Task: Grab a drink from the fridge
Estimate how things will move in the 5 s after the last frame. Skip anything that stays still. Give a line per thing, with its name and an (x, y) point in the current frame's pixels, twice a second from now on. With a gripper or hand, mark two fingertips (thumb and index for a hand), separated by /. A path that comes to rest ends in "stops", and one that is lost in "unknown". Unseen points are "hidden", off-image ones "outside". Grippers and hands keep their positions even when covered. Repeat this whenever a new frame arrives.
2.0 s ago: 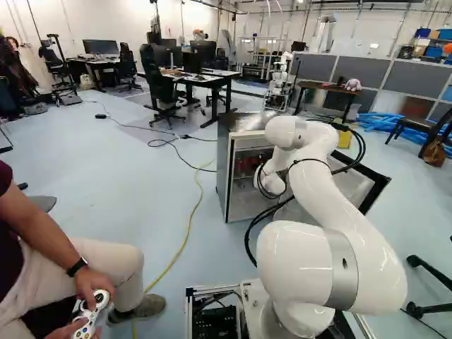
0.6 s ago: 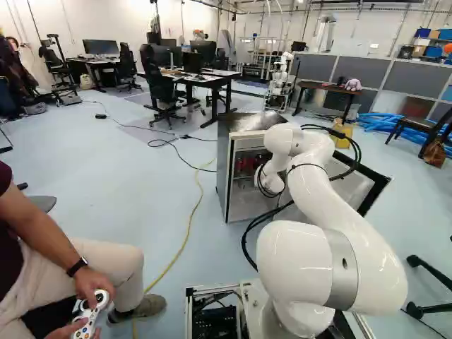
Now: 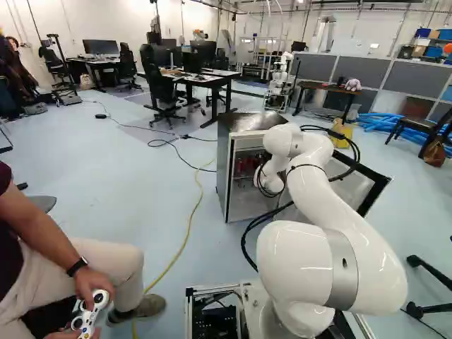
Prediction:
hand on the left: (80, 333)/(100, 330) (80, 331)/(99, 330) (83, 329)/(98, 329) (84, 328)/(98, 329) (84, 328)/(98, 329) (84, 328)/(97, 329) (85, 324)/(97, 330) (84, 324)/(97, 330) (83, 325)/(97, 330) stops

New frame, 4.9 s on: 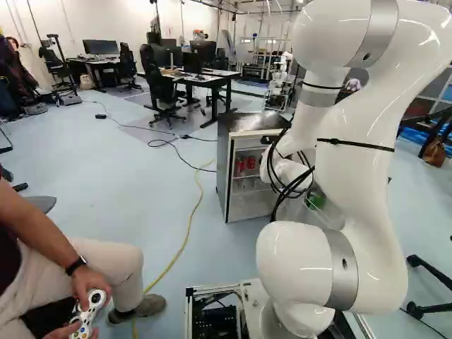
robot's right gripper: (261, 159)/(269, 159) (262, 157)/(270, 157) (262, 157)/(271, 157) (263, 154)/(271, 154) (263, 146)/(272, 146) (263, 138)/(272, 137) (262, 129)/(271, 128) (261, 120)/(270, 119) (260, 113)/(269, 112) (259, 113)/(267, 112) (257, 114)/(265, 113)

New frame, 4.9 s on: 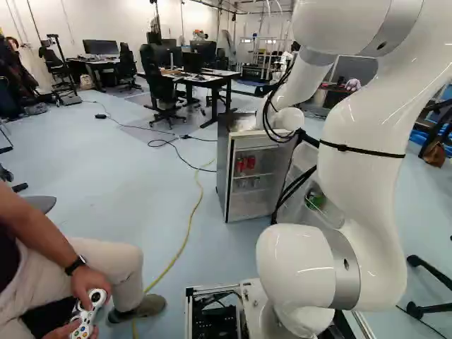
hand on the left: (80, 322)/(97, 327) (79, 323)/(97, 326) (79, 323)/(97, 326) (80, 322)/(97, 326) (80, 328)/(98, 327) (81, 336)/(99, 327) (81, 332)/(98, 328) (81, 324)/(98, 329) stops
hand on the right: (89, 309)/(108, 299) (88, 309)/(108, 299) (87, 309)/(108, 299) (88, 309)/(108, 299) (94, 300)/(109, 298) (92, 303)/(108, 298) (87, 308)/(108, 298) (82, 311)/(108, 299) stops
robot's right gripper: (257, 113)/(265, 113) (256, 115)/(264, 114) (255, 116)/(262, 116) (255, 116)/(262, 115) (255, 116)/(262, 116) (254, 116)/(263, 116) (248, 116)/(271, 116) (252, 117)/(276, 117) (266, 122)/(291, 125) (279, 127)/(306, 133) (292, 127)/(320, 136)

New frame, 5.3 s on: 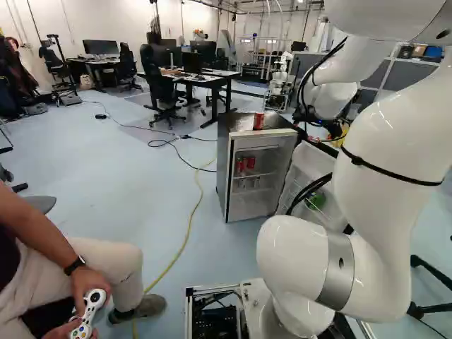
hand on the right: (81, 314)/(107, 299) (81, 314)/(107, 299) (80, 315)/(107, 299) (80, 315)/(107, 299) (79, 316)/(107, 299) (80, 315)/(107, 299) (80, 315)/(107, 299) (83, 309)/(107, 299) stops
robot's right gripper: (298, 126)/(326, 138) (307, 124)/(334, 140) (313, 127)/(338, 145) (322, 128)/(346, 146) (330, 128)/(354, 147) (337, 131)/(360, 151) (339, 139)/(360, 160) (342, 145)/(361, 166) (342, 146)/(361, 167) (340, 149)/(360, 171) (336, 152)/(355, 174)

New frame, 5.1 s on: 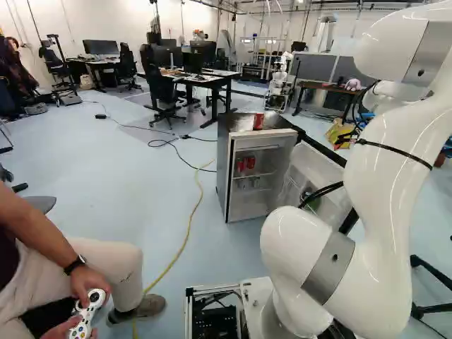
black mini fridge door: (323, 195) (318, 196) (304, 198) (289, 198) (279, 195) (270, 193) (266, 189) (264, 185) (262, 183) stops
robot's right gripper: (334, 152)/(354, 174) (327, 153)/(347, 175) (318, 154)/(339, 176) (310, 155)/(331, 177) (303, 155)/(324, 177) (295, 155)/(316, 176) (291, 155)/(313, 176) (289, 155)/(311, 176) (285, 155)/(307, 176) (282, 157)/(305, 177) (278, 162)/(301, 181)

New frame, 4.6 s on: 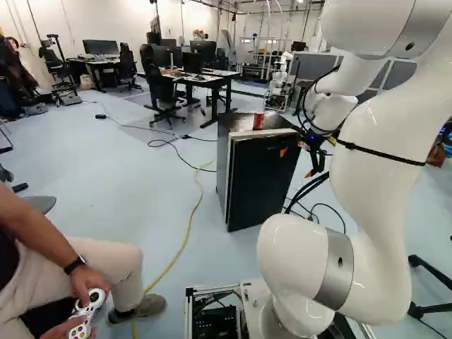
robot's right gripper: (282, 158)/(304, 178) (278, 163)/(300, 182) (274, 164)/(298, 181) (270, 161)/(294, 175) (264, 154)/(289, 166) (257, 150)/(282, 160) (253, 148)/(277, 158) (251, 147)/(276, 157) (250, 147)/(274, 156) (250, 151)/(274, 161) (250, 152)/(273, 161)

